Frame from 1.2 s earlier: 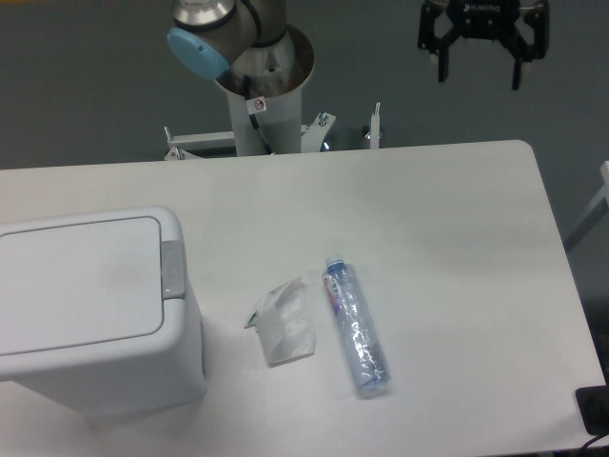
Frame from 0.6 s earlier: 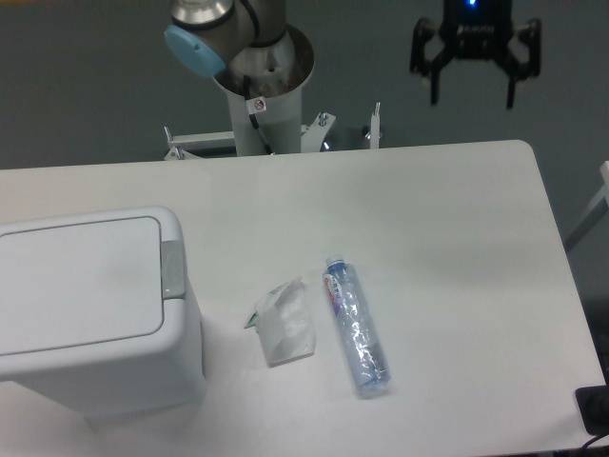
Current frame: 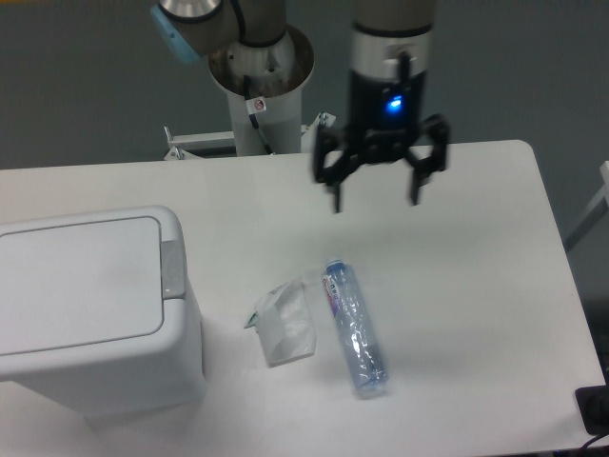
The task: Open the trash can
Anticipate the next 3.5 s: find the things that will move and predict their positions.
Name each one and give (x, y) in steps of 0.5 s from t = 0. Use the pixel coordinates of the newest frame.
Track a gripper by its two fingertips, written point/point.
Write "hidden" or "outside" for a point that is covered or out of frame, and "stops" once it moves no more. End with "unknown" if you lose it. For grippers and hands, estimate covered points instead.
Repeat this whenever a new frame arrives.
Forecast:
white trash can lid: (78, 285) (78, 285) (78, 285) (78, 285) (78, 285) (55, 277) (5, 261) (7, 284)
gripper: (410, 202)/(339, 209) (293, 246)/(220, 249) (257, 266)/(185, 266) (246, 276)/(174, 276) (247, 278)/(174, 277) (252, 278)/(180, 278) (255, 277)/(183, 279) (313, 263)/(235, 268)

